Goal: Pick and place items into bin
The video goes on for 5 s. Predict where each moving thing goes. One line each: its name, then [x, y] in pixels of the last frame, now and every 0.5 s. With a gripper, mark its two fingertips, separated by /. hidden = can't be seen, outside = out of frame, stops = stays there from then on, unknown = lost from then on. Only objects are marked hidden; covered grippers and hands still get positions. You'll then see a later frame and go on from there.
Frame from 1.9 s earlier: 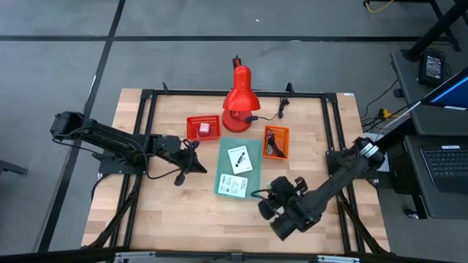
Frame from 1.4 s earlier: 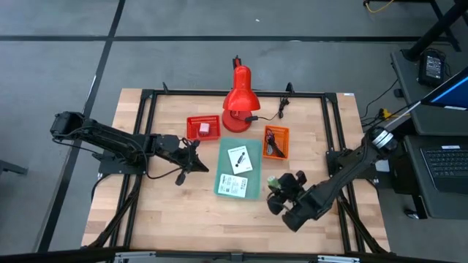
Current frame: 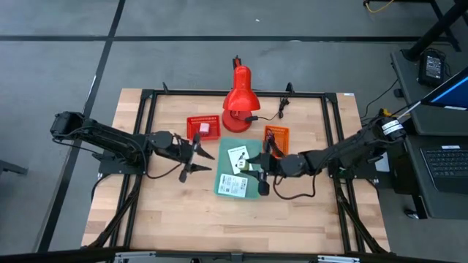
green plug adapter: [243, 165] [241, 159] [240, 158] [240, 159] [239, 159] [238, 158] [232, 155] [225, 150] [214, 142] [203, 135] [199, 129]
robot's left gripper: [215, 160]/[212, 169] [218, 149]/[216, 161] [232, 152]/[231, 165] [242, 155]/[240, 167] [243, 156]/[241, 166] [243, 155]/[242, 163] [239, 151]/[238, 159] [229, 150]/[227, 159] [210, 144]/[209, 152] [200, 130]/[203, 137] [198, 126]/[201, 131]
robot's right gripper: [241, 170]/[242, 163] [238, 162]/[238, 155] [237, 164]/[238, 157] [238, 165]/[238, 158] [237, 165]/[238, 158] [237, 165]/[238, 157] [237, 165]/[238, 153] [237, 161]/[239, 151] [238, 160]/[239, 159] [237, 157]/[237, 157] [237, 149]/[237, 149]

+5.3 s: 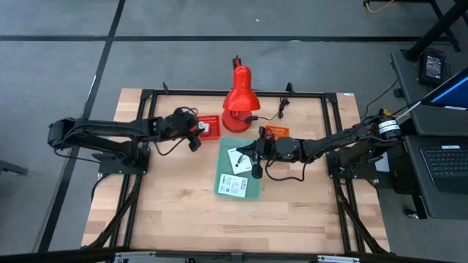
green plug adapter: [200, 126] [204, 127] [204, 131] hidden hidden hidden hidden hidden hidden [200, 135] [200, 135]
robot's left gripper: [200, 123]/[204, 129] [203, 126]/[206, 132] [204, 129]/[206, 136] [203, 128]/[205, 134] [204, 130]/[206, 136] [203, 125]/[206, 132] [203, 124]/[206, 132] [203, 123]/[206, 134] [207, 126]/[208, 131] [197, 130]/[197, 131] [183, 129]/[183, 129]
robot's right gripper: [237, 149]/[237, 149] [237, 150]/[237, 150] [237, 150]/[237, 150] [237, 150]/[237, 150] [237, 150]/[237, 150] [237, 150]/[237, 150] [237, 150]/[237, 150] [237, 150]/[237, 150] [240, 153]/[240, 153] [250, 150]/[250, 150] [262, 143]/[262, 143]

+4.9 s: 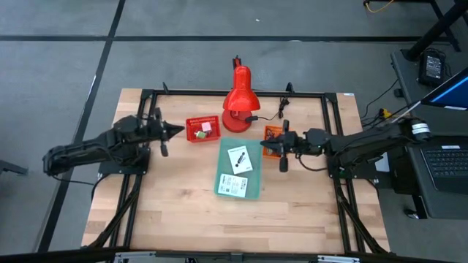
robot's right gripper: [260, 143]/[260, 143] [269, 140]/[269, 140] [274, 147]/[274, 147] [285, 144]/[285, 144] [289, 149]/[289, 149] [289, 150]/[289, 150] [289, 151]/[289, 151] [297, 162]/[297, 162] stops

